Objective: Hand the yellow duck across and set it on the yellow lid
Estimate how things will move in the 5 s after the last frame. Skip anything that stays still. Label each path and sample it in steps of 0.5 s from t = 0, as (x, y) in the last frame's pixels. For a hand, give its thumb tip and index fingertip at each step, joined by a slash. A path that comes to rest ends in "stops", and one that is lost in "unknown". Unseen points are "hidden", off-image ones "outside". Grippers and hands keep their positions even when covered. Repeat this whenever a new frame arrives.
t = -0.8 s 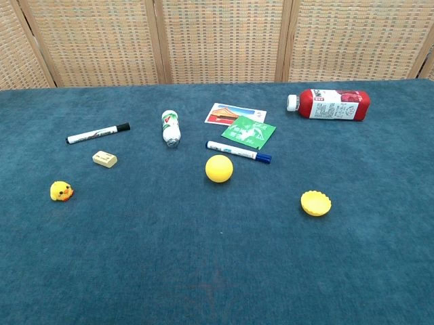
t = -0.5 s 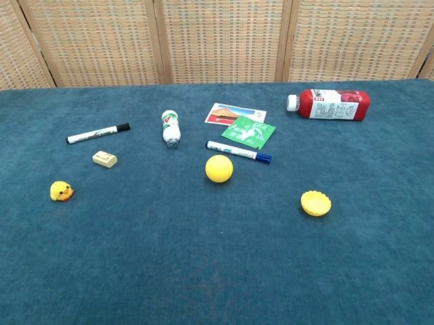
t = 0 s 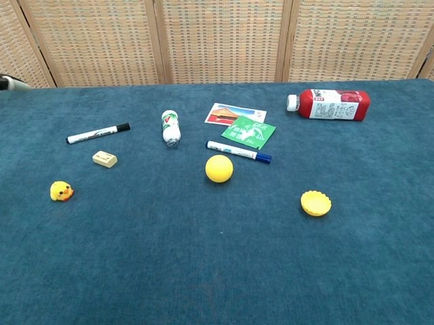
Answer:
yellow toy duck: (62, 191) (62, 191) (63, 191) (64, 190) (70, 187) (100, 182) (184, 198) (223, 231) (229, 234) stops
left robot hand: (0, 141)/(30, 87) (41, 186)/(64, 156) (48, 193)/(67, 168) (55, 198)/(70, 178) (63, 196)/(75, 177) (93, 191)/(106, 171) (174, 208)/(192, 187) (211, 240)/(232, 219) (216, 235)/(258, 195) (165, 166)/(219, 92) outside

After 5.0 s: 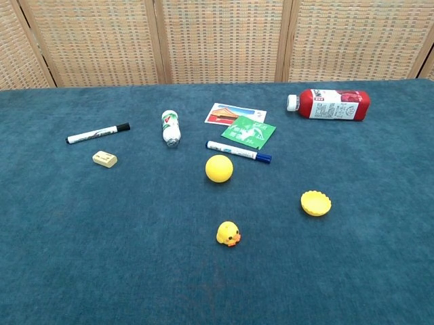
yellow toy duck: (229, 234) (229, 234) (229, 234) (229, 234) (229, 234) (228, 233) (226, 231) (232, 209) (291, 183) (316, 193) (316, 197)
right robot hand: outside (344, 213)/(279, 160) (282, 228)/(233, 188) (237, 239)/(202, 214) (238, 240)/(208, 220) (239, 241)/(214, 224) (235, 240)/(216, 226) (242, 217)/(222, 203) (300, 192)/(281, 177) (324, 201)/(306, 187) (322, 208)/(294, 187)

